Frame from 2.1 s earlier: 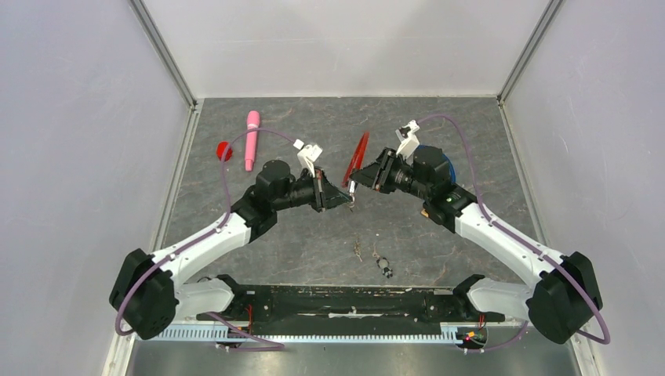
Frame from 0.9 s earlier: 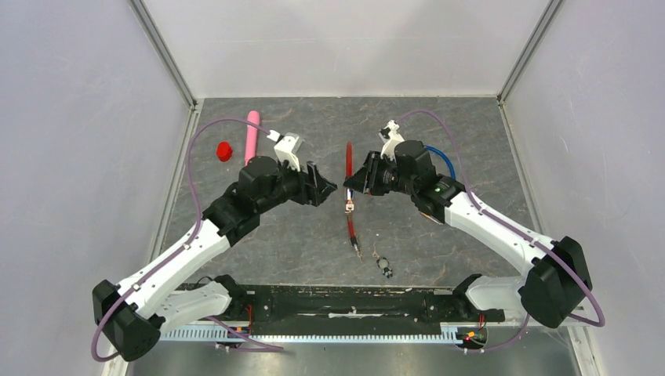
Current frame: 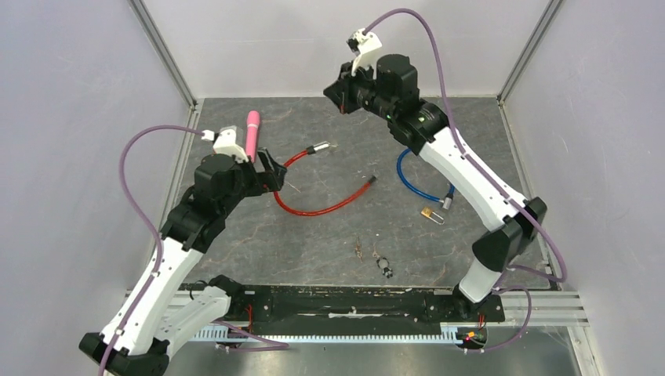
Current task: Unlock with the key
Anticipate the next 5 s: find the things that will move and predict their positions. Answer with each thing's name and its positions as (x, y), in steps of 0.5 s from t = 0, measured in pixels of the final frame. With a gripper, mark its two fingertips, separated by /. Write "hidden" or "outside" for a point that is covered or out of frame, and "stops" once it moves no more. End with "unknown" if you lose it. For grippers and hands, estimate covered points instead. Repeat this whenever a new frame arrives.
red cable lock: (316, 187) (299, 172) (299, 171) (299, 171) (298, 170) (293, 164) stops
blue cable lock: (428, 176) (428, 176) (428, 176) (428, 176) (428, 176) (428, 176) (425, 181) (413, 184) (394, 183) (378, 183) (378, 183)
small keys on ring: (334, 146) (261, 119) (261, 118) (261, 118) (266, 116) (295, 102) stops
pink toy microphone: (251, 139) (245, 140) (233, 142) (233, 142) (233, 142) (233, 142) hidden hidden hidden hidden hidden
robot's left gripper: (256, 172)/(285, 168) (255, 190)/(284, 187) (268, 200)/(295, 196) (275, 196)/(294, 189) (281, 182)/(284, 180) (261, 167)/(275, 166) (259, 138)/(281, 136) (258, 155)/(281, 153) stops
robot's right gripper: (327, 89)/(327, 89) (349, 151)/(360, 146) (401, 171)/(424, 169) (404, 178)/(426, 177) (404, 182)/(425, 181) (403, 185)/(420, 184) (408, 186)/(409, 186) (372, 188)/(372, 188) (360, 187)/(373, 178) (360, 237)/(373, 229) (355, 249)/(368, 244)

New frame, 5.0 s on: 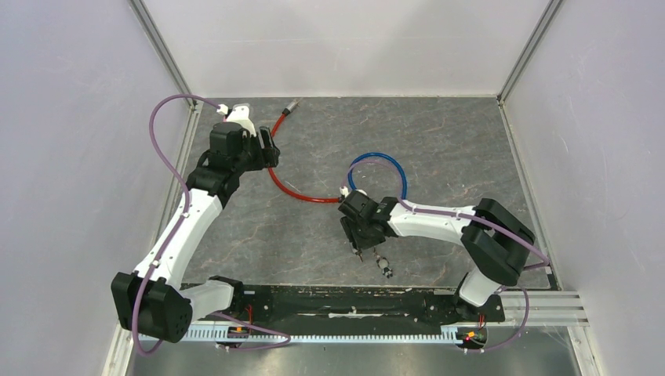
small keys on ring: (359, 249) (359, 249) (361, 253) hidden (344, 223) (339, 216) (339, 212) (336, 189) (345, 168) (357, 161) (364, 157)
robot's left gripper: (256, 153)/(278, 151) (256, 153)/(278, 152) (257, 155)/(278, 153) (290, 201)/(305, 194) (318, 205)/(329, 195) (335, 208)/(340, 204) (340, 208)/(340, 208) (338, 176)/(338, 176) (349, 157)/(349, 157) (358, 144)/(358, 144) (368, 143)/(368, 143)
robot's right gripper: (355, 249)/(368, 244) (355, 248)/(364, 245) (358, 245)/(359, 245) (359, 236)/(359, 236) (346, 225)/(346, 225) (341, 220)/(341, 220) (342, 220)/(342, 219) (351, 201)/(361, 193) (360, 180)/(364, 167) (372, 163)/(374, 152) (368, 159)/(370, 153)

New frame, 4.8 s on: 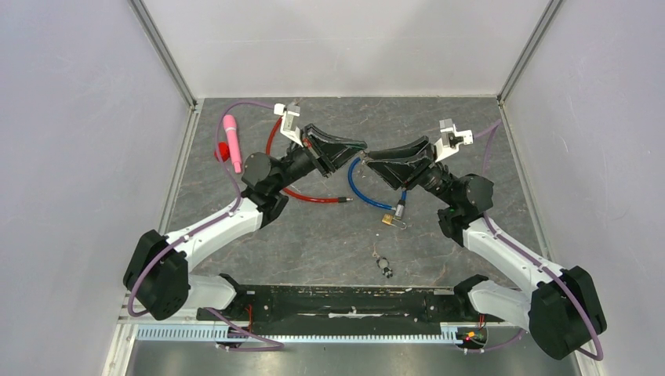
blue cable lock: (378, 183) (378, 183) (378, 183) (378, 183) (378, 183) (378, 183) (378, 183) (378, 183) (379, 183) (383, 184) (361, 175)
small keys on ring: (363, 157) (367, 158) (369, 159) (370, 159) (371, 159) (386, 159) (406, 170) (415, 185) (416, 192) (416, 193) (409, 197)
brass padlock: (392, 221) (392, 221) (392, 221) (392, 221) (392, 221) (392, 221) (392, 221) (392, 221) (392, 221) (388, 223) (377, 228)
robot's left gripper: (366, 143)/(366, 143) (372, 146)/(372, 146) (373, 146)/(373, 146) (374, 146)/(374, 146) (374, 144)/(374, 144) (364, 140)/(373, 146) (353, 160)/(375, 155) (362, 202)/(380, 198) (358, 203)/(372, 200) (359, 193)/(361, 192) (353, 173)/(353, 173)
robot's right gripper: (369, 160)/(370, 152) (371, 157)/(372, 153) (373, 156)/(373, 155) (374, 155)/(374, 154) (374, 155)/(374, 155) (384, 157)/(384, 157) (411, 168)/(411, 168) (421, 184)/(421, 184) (420, 189)/(420, 189) (420, 191)/(420, 191) (414, 195)/(414, 195)

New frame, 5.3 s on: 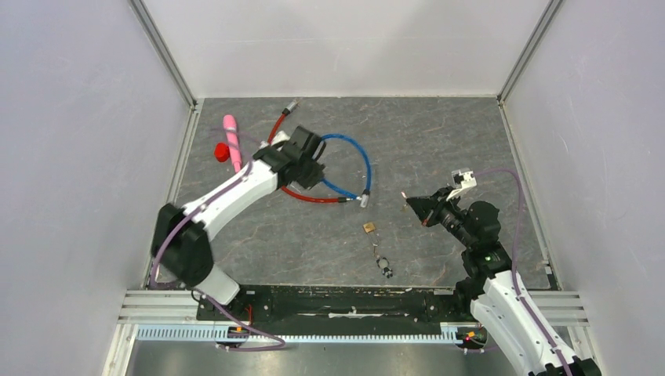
blue cable lock: (345, 168) (303, 201) (295, 214) (295, 214) (295, 214) (296, 212) (303, 205) (301, 213) (304, 212) stops
small keys on ring: (405, 200) (392, 206) (381, 215) (376, 220) (376, 220) (373, 220) (365, 225) (353, 225) (351, 222) stops
robot's left gripper: (321, 177)/(321, 177) (277, 225)/(277, 224) (272, 239)/(283, 224) (301, 220)/(320, 215) (314, 221)/(329, 219) (326, 222)/(326, 222) (327, 196)/(327, 196) (323, 196)/(323, 196) (325, 190)/(325, 190) stops
robot's right gripper: (408, 198)/(408, 198) (394, 204)/(394, 204) (384, 213)/(384, 213) (379, 218)/(379, 218) (379, 218)/(379, 218) (377, 216)/(377, 216) (368, 223)/(368, 223) (355, 223)/(355, 223) (350, 218)/(350, 218) stops

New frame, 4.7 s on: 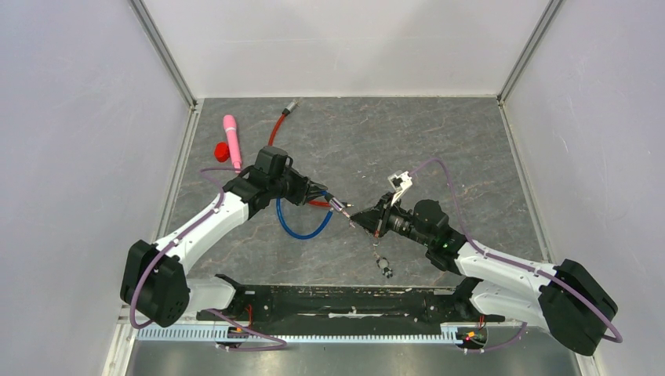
blue cable lock: (306, 210) (307, 208) (308, 204) (311, 200) (314, 175) (318, 161) (319, 186) (316, 188) (319, 184) (329, 168) (354, 163)
small keys on ring: (349, 219) (349, 218) (348, 217) (347, 215) (353, 201) (356, 198) (356, 201) (353, 201) hidden (372, 173) (404, 165)
robot's left gripper: (325, 190)/(325, 190) (325, 189)/(325, 189) (324, 186)/(324, 186) (328, 186)/(328, 186) (330, 165)/(330, 165) (337, 154)/(337, 154) (331, 162)/(331, 162) (333, 164)/(333, 164) (337, 166)/(337, 166) (308, 167)/(326, 153) (268, 173)/(293, 161)
robot's right gripper: (352, 215)/(352, 215) (352, 214)/(352, 214) (349, 213)/(349, 213) (348, 210)/(348, 210) (353, 191)/(353, 191) (357, 188)/(357, 188) (359, 189)/(365, 184) (363, 189)/(383, 171) (339, 186)/(347, 176) (364, 150)/(368, 149) (397, 148)/(400, 149)

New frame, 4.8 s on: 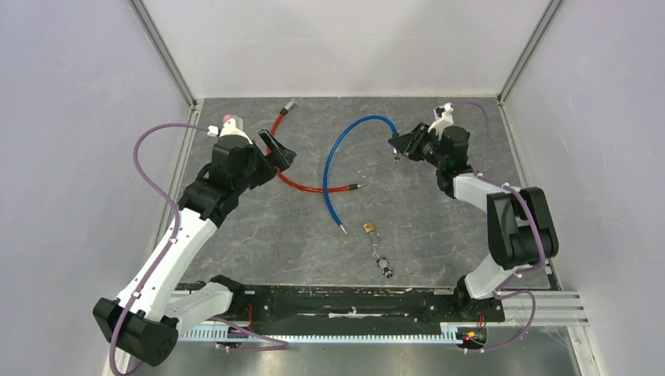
blue cable lock: (351, 158) (360, 172) stops
small keys on ring: (397, 159) (420, 176) hidden (426, 173) stops
robot's left gripper: (270, 169)/(294, 154) (268, 176)/(296, 171) (262, 181)/(290, 177) (256, 177)/(284, 173) (248, 176)/(278, 171) (250, 179)/(279, 174) (249, 179)/(279, 174) (249, 179)/(278, 174) (249, 179)/(278, 174) (250, 179)/(279, 175) (261, 186)/(289, 181)
robot's right gripper: (392, 140)/(395, 141) (399, 153)/(416, 161) (385, 183)/(409, 180) (372, 234)/(387, 227) (383, 233)/(400, 224) (393, 205)/(411, 200) (375, 218)/(387, 217) (365, 220)/(373, 219) (369, 224)/(380, 220) (370, 249)/(380, 244) (370, 256)/(379, 251)

